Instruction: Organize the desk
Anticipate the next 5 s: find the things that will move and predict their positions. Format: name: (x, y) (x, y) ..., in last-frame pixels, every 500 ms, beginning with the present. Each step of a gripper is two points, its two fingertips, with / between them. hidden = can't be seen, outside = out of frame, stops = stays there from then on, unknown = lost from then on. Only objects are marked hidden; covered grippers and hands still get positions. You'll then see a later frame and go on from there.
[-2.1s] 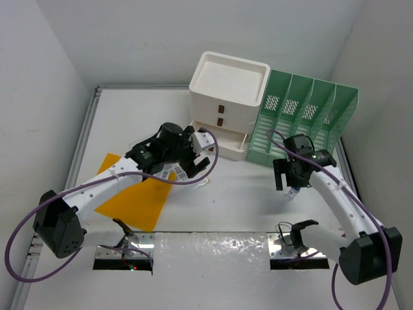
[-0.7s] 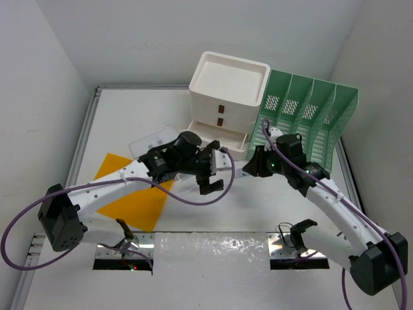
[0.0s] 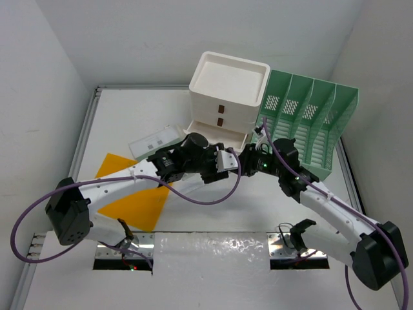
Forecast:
white drawer with brown handle: (219, 141) (219, 141) (219, 140) (220, 139) (220, 139) (220, 139) (222, 135) (225, 130) stops
robot's left gripper: (222, 161)/(224, 174) (213, 145)/(214, 153) (215, 126)/(214, 133) (220, 109)/(224, 127) (209, 133)/(211, 135) (204, 147)/(210, 152) (218, 141)/(224, 146) (217, 130)/(228, 138) (212, 133)/(224, 142) (201, 132)/(211, 144) (149, 143)/(157, 157)
robot's right gripper: (223, 166)/(226, 165) (230, 161)/(248, 159) (259, 160)/(283, 159) (258, 151)/(282, 150) (254, 79)/(276, 82) (254, 79)/(269, 82) (264, 80)/(265, 80) (265, 78)/(268, 79) (265, 79)/(268, 80) (254, 83)/(273, 87) (227, 109)/(245, 102)

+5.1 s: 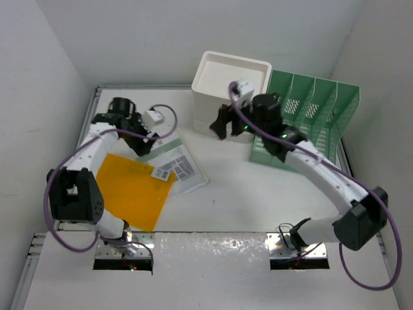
orange folder: (128, 191) (128, 191) (128, 191) (124, 192) (122, 191) (119, 192) (124, 193) (129, 189) (137, 151) (133, 116) (111, 82)
robot's left gripper: (139, 139)/(149, 152) (106, 158)/(120, 163) (87, 166)/(103, 167) (91, 167)/(106, 169) (97, 167)/(111, 172) (133, 149)/(135, 171) (148, 157)/(143, 180) (144, 174)/(143, 177) (148, 141)/(148, 145) (133, 99)/(136, 102) (104, 70)/(109, 71)
robot's right gripper: (212, 125)/(228, 116) (172, 177)/(184, 174) (162, 176)/(175, 174) (159, 177)/(163, 176) (162, 179)/(163, 179) (158, 179)/(158, 178) (161, 181)/(162, 180) (163, 178)/(163, 177) (185, 143)/(201, 127) (213, 131)/(236, 122) (166, 86)/(188, 84)

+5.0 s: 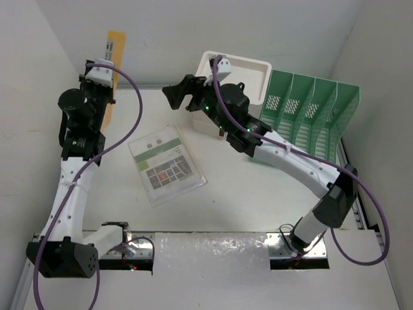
orange folder: (111, 82) (108, 86) (105, 92) (115, 92) (125, 106) (139, 118) (147, 118) (147, 117) (148, 120) (141, 120) (173, 121)
robot's left gripper: (105, 71)/(110, 72) (85, 56)/(89, 55) (99, 82)/(102, 80) (109, 88)/(113, 86) (111, 95)/(121, 90) (114, 95)/(123, 92) (103, 97)/(123, 92) (102, 105)/(123, 100) (118, 106)/(119, 106) (117, 107)/(118, 106) (99, 97)/(128, 93)
robot's right gripper: (166, 87)/(187, 85) (137, 134)/(157, 117) (108, 123)/(129, 105) (124, 110)/(126, 109) (145, 124)/(146, 123) (150, 133)/(152, 131) (154, 133)/(155, 131) (155, 132)/(156, 130) (156, 138)/(158, 135) (134, 123)/(135, 122) (159, 126)/(161, 124)

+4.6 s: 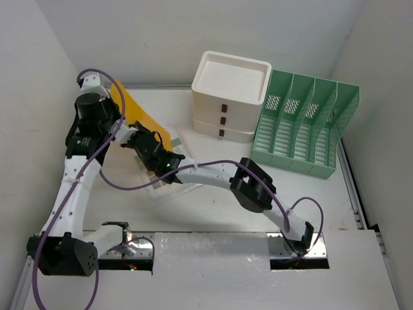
orange folder: (140, 120) (179, 122) (218, 105) (305, 89) (314, 90) (313, 89) (315, 75) (316, 68) (307, 82) (294, 97) (290, 101)
robot's left gripper: (117, 106)/(119, 106) (94, 92)/(124, 87) (89, 95)/(119, 88) (103, 121)/(129, 120) stops
robot's right gripper: (135, 122)/(137, 121) (166, 127)/(169, 125) (226, 114)/(229, 112) (289, 105)/(293, 105) (318, 93)/(321, 94) (308, 91)/(311, 91) (313, 87)/(317, 87) (312, 73)/(316, 73) (310, 85)/(314, 85) (294, 101)/(297, 101) (285, 110)/(288, 109)

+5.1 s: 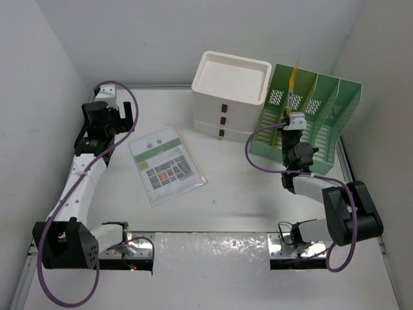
orange folder: (290, 101) (292, 107) (294, 111) (298, 96) (295, 98) (290, 106) stops
clear document pouch: (168, 165) (168, 165) (168, 165) (168, 165) (168, 165) (168, 165) (168, 165) (167, 165) (161, 167) (166, 176) (167, 182)
robot's left gripper: (100, 119)/(127, 118) (101, 119)/(128, 118) (102, 119)/(129, 118) (102, 119)/(129, 118) (103, 119)/(129, 118) (104, 118)/(131, 118) (106, 124)/(132, 127) (112, 135)/(136, 140) (120, 135)/(141, 144) (141, 123)/(153, 144) (172, 131)/(171, 156)
robot's right gripper: (285, 110)/(288, 109) (292, 82)/(311, 84) (300, 80)/(301, 80) (306, 79)/(307, 79) (303, 88)/(304, 88) (274, 82)/(304, 81) (190, 115)/(204, 103) (192, 172)/(206, 163) (190, 174)/(191, 174) (187, 165)/(187, 164) (190, 169)/(190, 169)

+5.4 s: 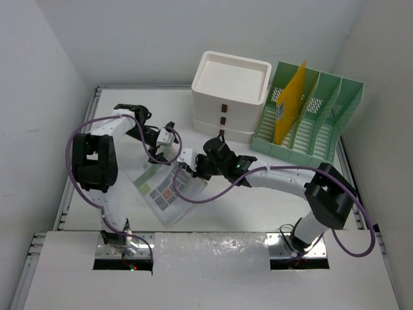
clear document pouch: (166, 183) (167, 185) (173, 179) (184, 156) (197, 120) (206, 91) (204, 82) (209, 89) (242, 77) (316, 45) (339, 45)
robot's left gripper: (179, 144)/(172, 165) (182, 152)/(174, 169) (180, 153)/(179, 154) (176, 141)/(176, 142) (174, 106)/(174, 107) (168, 89)/(168, 90) (166, 84)/(166, 85) (169, 92)/(169, 93) (155, 78)/(170, 103) (140, 82)/(161, 104) (140, 92)/(160, 113)
robot's right gripper: (189, 171)/(189, 170) (190, 172)/(190, 171) (193, 165)/(194, 161) (211, 149)/(232, 130) (235, 158)/(258, 143) (223, 129)/(237, 118) (219, 145)/(227, 123) (215, 109)/(221, 96) (233, 106)/(233, 106) (323, 55)/(324, 55) (334, 61)/(335, 61)

